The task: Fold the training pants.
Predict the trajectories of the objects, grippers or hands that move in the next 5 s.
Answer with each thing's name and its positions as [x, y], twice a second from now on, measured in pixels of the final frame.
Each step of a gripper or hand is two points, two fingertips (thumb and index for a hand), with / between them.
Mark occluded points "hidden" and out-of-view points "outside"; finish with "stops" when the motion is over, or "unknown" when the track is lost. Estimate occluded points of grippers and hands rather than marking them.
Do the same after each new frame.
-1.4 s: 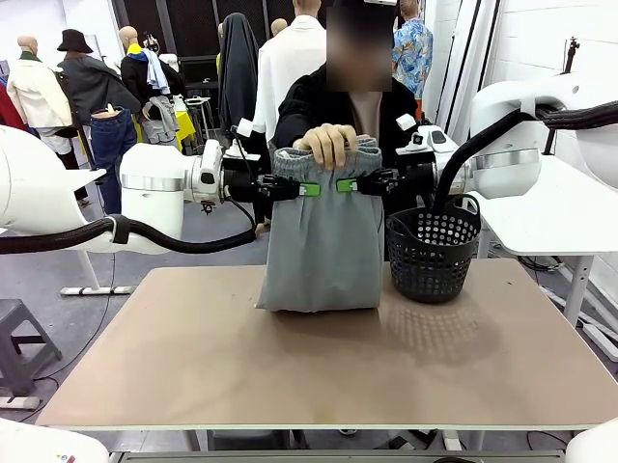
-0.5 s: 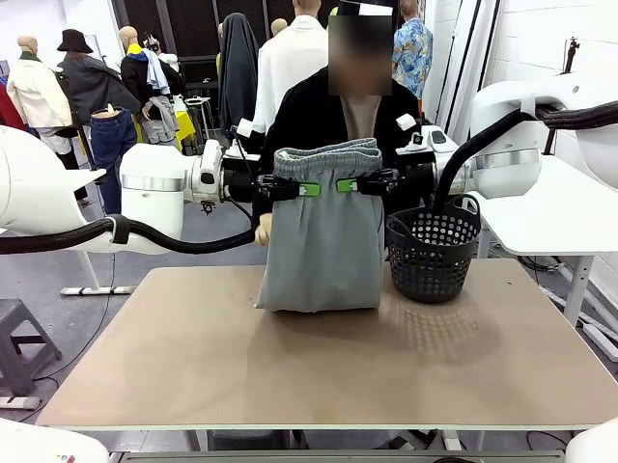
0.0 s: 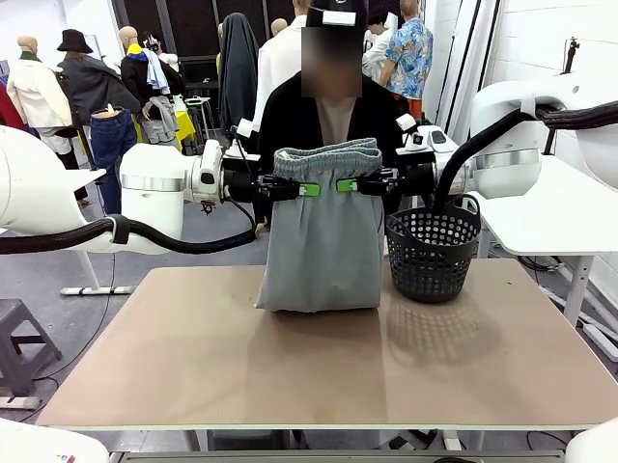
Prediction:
grey training pants: [323, 231] [324, 226] [324, 222] [324, 218] [324, 215] [323, 222] [325, 227] [325, 225] [325, 224] [324, 222] [325, 228]
hand on the left: outside outside outside outside outside [284, 195]/[287, 205] outside [287, 165]/[291, 175] [288, 158]/[292, 169] [289, 150]/[292, 160] [296, 146]/[300, 154]

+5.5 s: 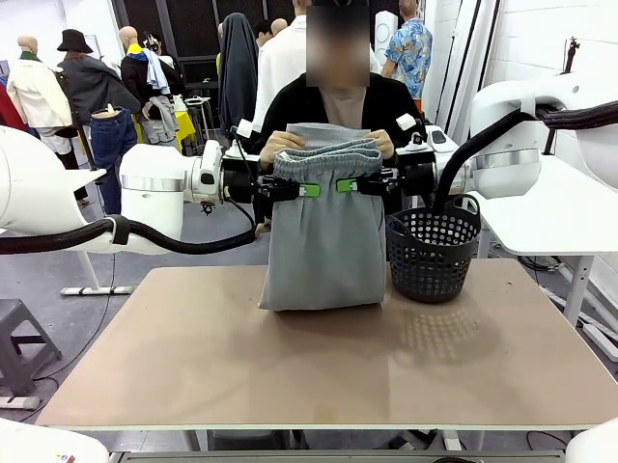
grey training pants: [324, 223] [325, 226] [325, 237] stops
hand on the left: [297, 144]/[304, 144] [285, 138]/[293, 144] [279, 140]/[286, 144] [282, 141]/[289, 145] [291, 144]/[332, 137] [298, 141]/[349, 144] [311, 146]/[346, 150] [323, 150]/[343, 156] [333, 154]/[341, 161] stops
hand on the right: [370, 141]/[365, 138] [370, 134]/[364, 137] [363, 136]/[356, 141] [359, 146]/[357, 163] [358, 145]/[356, 162] [356, 144]/[355, 160] [358, 133]/[355, 147] [360, 122]/[355, 133] [371, 131]/[366, 142] [408, 205]/[408, 218] outside

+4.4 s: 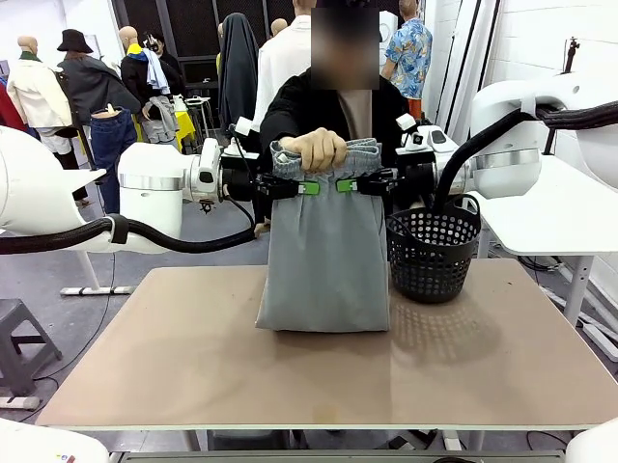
left gripper: [319, 188]/[318, 185] [319, 188]/[318, 185] [319, 188]/[318, 185] [319, 188]/[318, 185] [317, 194]/[315, 182] [310, 191]/[307, 175] [308, 192]/[305, 176] [297, 190]/[296, 174] [289, 188]/[289, 172] [290, 190]/[290, 173] [285, 185]/[288, 169]
right gripper: [337, 186]/[338, 183] [337, 186]/[338, 183] [337, 186]/[338, 183] [337, 186]/[338, 183] [339, 189]/[340, 178] [346, 189]/[346, 173] [346, 189]/[346, 173] [354, 185]/[353, 169] [362, 183]/[360, 166] stops

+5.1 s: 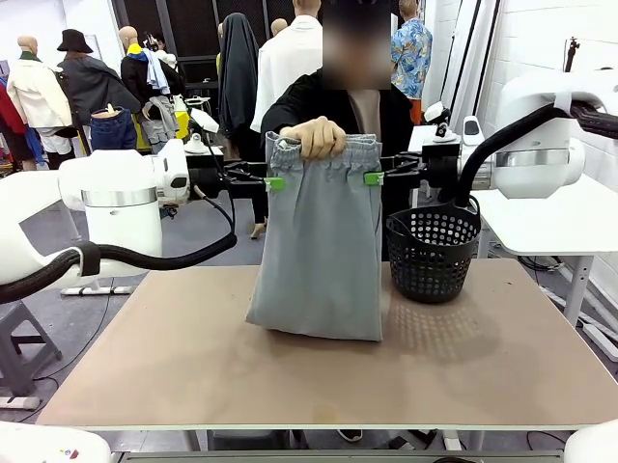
left gripper: [284, 183]/[287, 168] [287, 184]/[289, 168] [290, 185]/[291, 168] [294, 186]/[293, 169] [298, 186]/[297, 170] [297, 191]/[296, 173] [303, 191]/[302, 173] [309, 190]/[307, 173] [314, 186]/[312, 171] [320, 189]/[318, 175] [323, 185]/[322, 179]
right gripper: [364, 178]/[362, 163] [366, 178]/[364, 163] [367, 178]/[365, 162] [369, 178]/[367, 162] [371, 185]/[369, 168] [368, 188]/[366, 171] [358, 188]/[357, 171] [349, 188]/[349, 171] [343, 186]/[344, 170] [339, 184]/[340, 170] [334, 183]/[335, 176]

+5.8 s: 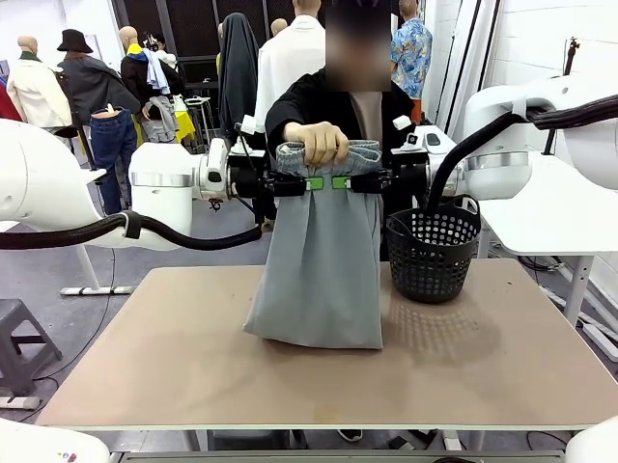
left gripper: [323, 183]/[322, 180] [323, 188]/[322, 185] [323, 187]/[322, 185] [323, 187]/[322, 184] [323, 187]/[322, 184] [323, 187]/[322, 184] [323, 187]/[322, 184] [322, 187]/[321, 184] [320, 183]/[319, 181] [319, 180]/[318, 177] [315, 166]/[314, 164]
right gripper: [332, 182]/[333, 179] [333, 186]/[334, 183] [333, 186]/[334, 183] [333, 186]/[334, 183] [333, 186]/[334, 183] [333, 186]/[334, 183] [333, 186]/[334, 183] [333, 186]/[334, 183] [331, 182]/[331, 180] [328, 179]/[329, 177] [323, 169]/[324, 166]
hand on the left: [334, 152]/[342, 160] [333, 156]/[341, 164] [335, 155]/[342, 164] [354, 139]/[361, 135] [379, 118]/[385, 97] outside outside outside outside outside outside

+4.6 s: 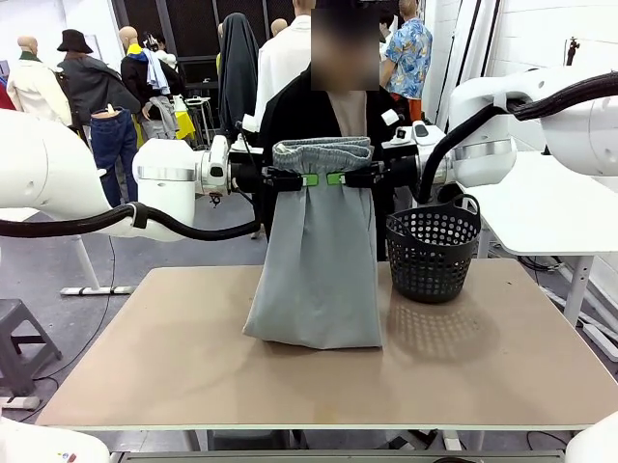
grey training pants: [319, 247] [317, 236] [318, 236] [318, 235] [318, 222] [318, 218] [317, 223] [317, 229] [316, 243] [316, 247] [316, 253]
black perforated basket: [433, 250] [433, 250] [433, 250] [446, 225] [467, 191] [484, 176] [495, 177] [505, 177] stops
left gripper: [318, 179]/[317, 177] [315, 163]/[314, 161] [314, 167]/[313, 165] [315, 164]/[314, 162] [315, 153]/[314, 151] [314, 154]/[313, 152] [313, 166]/[312, 164] [312, 178]/[311, 176] [311, 201]/[310, 198] [311, 207]/[310, 205] [309, 218]/[308, 215]
right gripper: [327, 179]/[328, 176] [322, 166]/[323, 164] [320, 170]/[321, 168] [321, 166]/[322, 164] [321, 155]/[322, 153] [320, 155]/[321, 153] [319, 167]/[320, 165] [318, 178]/[319, 176] [321, 200]/[322, 198] [322, 206]/[323, 204] [322, 216]/[323, 214]
hand on the left: outside outside [402, 210]/[396, 226] [421, 202]/[417, 211] [458, 173]/[461, 182] [486, 157]/[493, 168] [499, 159]/[506, 170] [511, 160]/[519, 172] [437, 226]/[439, 238] outside outside
hand on the right: outside outside [456, 201]/[470, 209] [445, 183]/[456, 188] outside outside outside outside outside outside outside

